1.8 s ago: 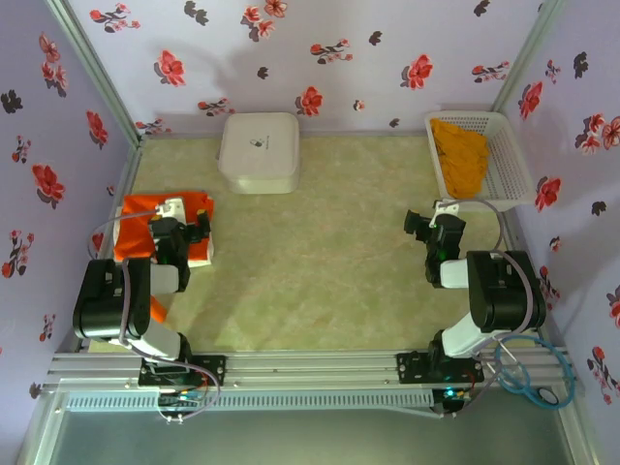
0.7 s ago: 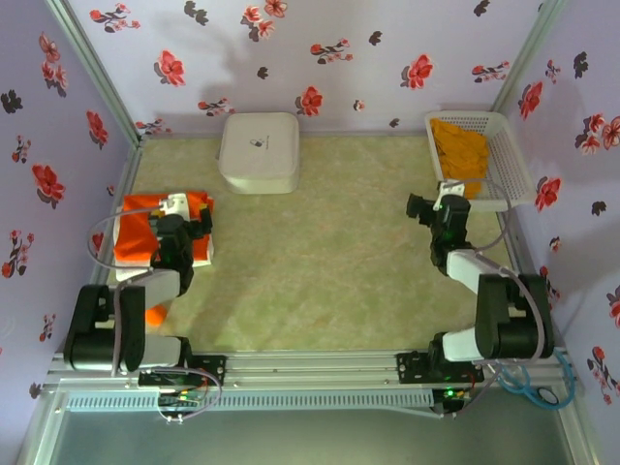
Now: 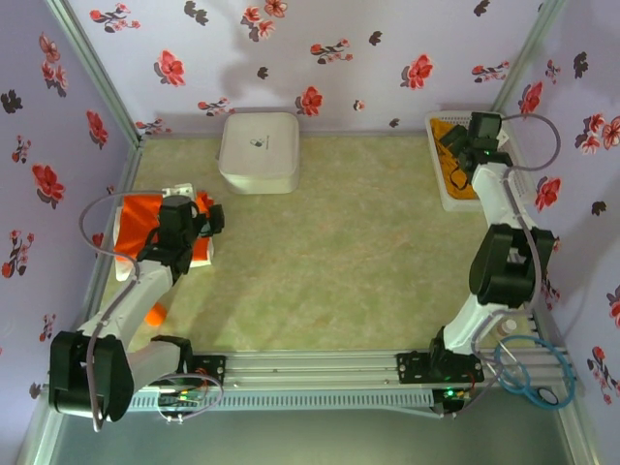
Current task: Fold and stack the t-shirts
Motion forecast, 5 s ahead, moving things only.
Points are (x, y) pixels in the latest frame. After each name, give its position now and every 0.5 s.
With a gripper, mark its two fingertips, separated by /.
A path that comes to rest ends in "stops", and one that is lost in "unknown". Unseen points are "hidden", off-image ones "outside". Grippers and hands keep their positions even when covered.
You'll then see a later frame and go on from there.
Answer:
yellow-orange t-shirt: (460, 156) (460, 156) (459, 157) (459, 158) (456, 159) (454, 161) (453, 162) (449, 166) (444, 169) (340, 220) (316, 252)
robot's left gripper: (177, 210)/(211, 204) (207, 227)/(240, 225) (215, 229)/(247, 227) (216, 229)/(248, 228) (220, 228)/(252, 227) (219, 226)/(252, 225) (219, 226)/(251, 224) (221, 227)/(253, 225) (227, 225)/(259, 222) (226, 206)/(259, 204) (227, 226)/(259, 225)
robot's right gripper: (455, 138)/(475, 162) (460, 144)/(475, 166) (459, 154)/(476, 172) (453, 157)/(473, 171) (449, 172)/(470, 185) (450, 184)/(451, 185) (459, 168)/(459, 169) (463, 152)/(463, 152) (460, 131)/(460, 131) (354, 181)/(354, 181) (344, 231)/(376, 227)

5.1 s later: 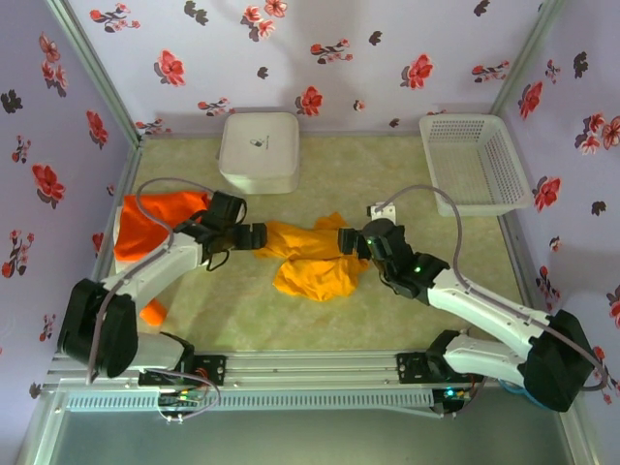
yellow-orange t-shirt: (316, 257) (316, 257) (319, 255) (326, 244) (312, 233) (313, 233) (320, 230) (327, 227) (329, 226) (328, 230) (323, 234)
robot's left gripper: (230, 231)/(260, 229) (246, 241)/(265, 238) (261, 233)/(261, 233) (260, 202)/(260, 202) (250, 198)/(250, 198) (249, 198)/(249, 198) (240, 196)/(240, 196) (235, 216)/(235, 216) (235, 220)/(235, 220) (235, 249)/(235, 249) (229, 284)/(251, 276)
robot's right gripper: (347, 227)/(383, 226) (340, 247)/(367, 246) (367, 250)/(367, 250) (386, 190)/(388, 191) (368, 217)/(396, 225) (365, 251)/(365, 251) (416, 192)/(416, 192) (395, 211)/(426, 222) (404, 233)/(424, 242) (425, 239)/(425, 239) (406, 232)/(436, 247)

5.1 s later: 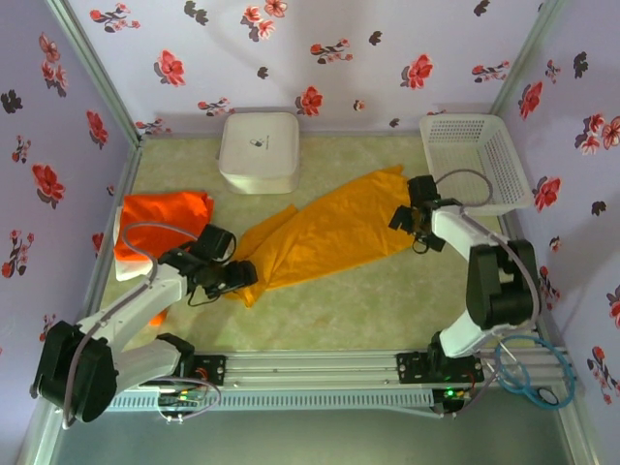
yellow-orange t-shirt: (322, 234) (321, 235) (323, 238) (325, 241) (325, 241) (316, 228) (304, 212) (306, 213) (306, 212) (304, 208) (308, 207)
robot's left gripper: (229, 282)/(252, 274) (236, 232)/(255, 227) (245, 233)/(262, 230) (257, 228)/(271, 227) (277, 224)/(277, 224) (261, 164)/(261, 164) (230, 109)/(239, 109) (219, 178)/(239, 176) (223, 242)/(243, 240) (220, 246)/(242, 243) (227, 257)/(251, 255)
robot's right gripper: (403, 224)/(433, 239) (412, 237)/(414, 238) (414, 246)/(439, 258) (413, 247)/(441, 259) (412, 246)/(437, 257) (407, 248)/(431, 259) (409, 245)/(432, 256) (402, 242)/(422, 252) (410, 249)/(410, 249) (402, 196)/(403, 196) (392, 192)/(413, 214)

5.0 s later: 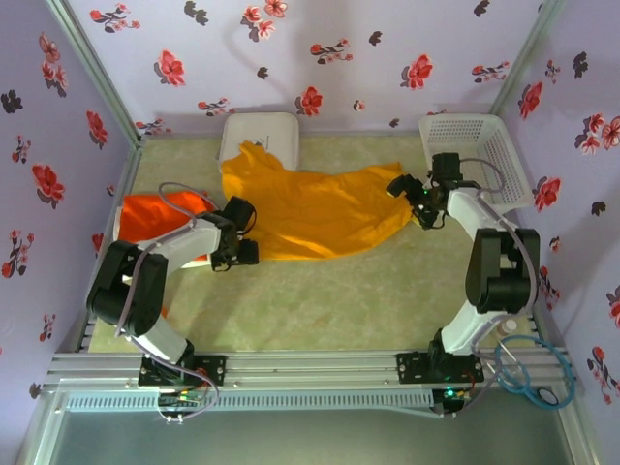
yellow-orange t-shirt: (308, 207) (311, 207) (314, 206) (319, 201) (321, 200) (321, 200) (321, 200) (321, 200) (321, 200) (308, 211) (301, 218)
robot's left gripper: (227, 257)/(251, 255) (237, 247)/(247, 246) (243, 231)/(243, 231) (253, 180)/(253, 180) (249, 176)/(262, 177) (237, 224)/(254, 222) (246, 216)/(261, 213) (256, 210)/(256, 210) (258, 208)/(258, 208) (250, 233)/(250, 233) (245, 261)/(245, 261)
robot's right gripper: (392, 192)/(413, 214) (399, 201)/(425, 220) (408, 214)/(424, 225) (409, 217)/(425, 228) (406, 219)/(424, 232) (395, 222)/(413, 234) (394, 222)/(411, 233) (394, 222)/(410, 233) (395, 223)/(410, 233) (399, 221)/(420, 235) (388, 237)/(405, 248)

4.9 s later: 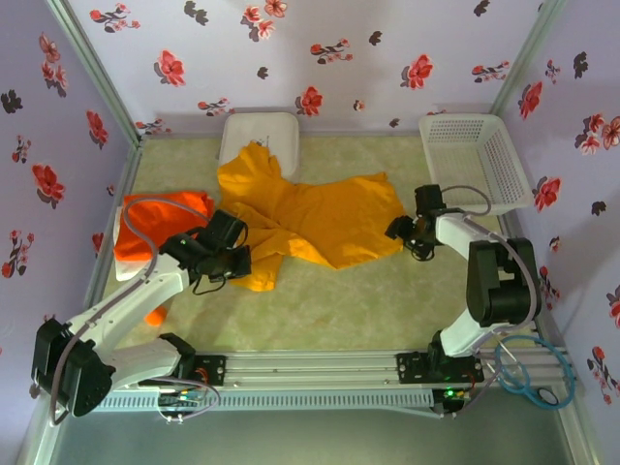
yellow-orange t-shirt: (301, 218) (301, 219) (300, 223) (299, 225) (299, 225) (299, 225) (299, 224) (305, 225) (309, 233) stops
robot's left gripper: (244, 261)/(244, 261) (236, 256)/(236, 256) (234, 266)/(234, 266) (235, 268)/(235, 268) (237, 269)/(237, 269) (233, 268)/(233, 268) (224, 259)/(224, 259) (217, 257)/(217, 257) (221, 270)/(221, 270) (227, 267)/(235, 265) (210, 282)/(227, 276)
robot's right gripper: (392, 234)/(411, 247) (402, 241)/(404, 242) (386, 195)/(414, 198) (412, 233)/(427, 237) (403, 230)/(413, 235) (409, 234)/(410, 234) (412, 224)/(412, 224) (436, 229)/(436, 229) (438, 258)/(438, 258) (425, 244)/(440, 265) (415, 231)/(439, 253)

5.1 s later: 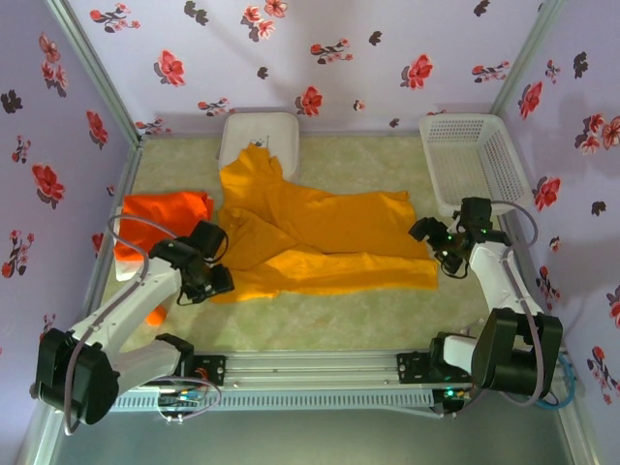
yellow-orange t-shirt: (310, 237) (310, 237) (310, 237) (310, 237) (310, 237) (310, 238) (310, 243) (310, 247) (311, 251) stops
robot's left gripper: (209, 289)/(226, 283) (207, 296)/(225, 289) (210, 299)/(227, 292) (220, 294)/(227, 292) (223, 293)/(223, 293) (225, 296)/(225, 296) (226, 294)/(226, 294) (217, 314)/(217, 314) (215, 320)/(215, 320) (217, 321)/(217, 321) (221, 318)/(221, 318)
robot's right gripper: (416, 233)/(438, 255) (419, 235)/(439, 255) (429, 262)/(444, 278) (423, 285)/(431, 296) (426, 287)/(432, 294) (427, 284)/(432, 289) (431, 282)/(431, 282) (433, 276)/(433, 276) (429, 287)/(429, 287) (419, 287)/(427, 297) (421, 280)/(431, 291)

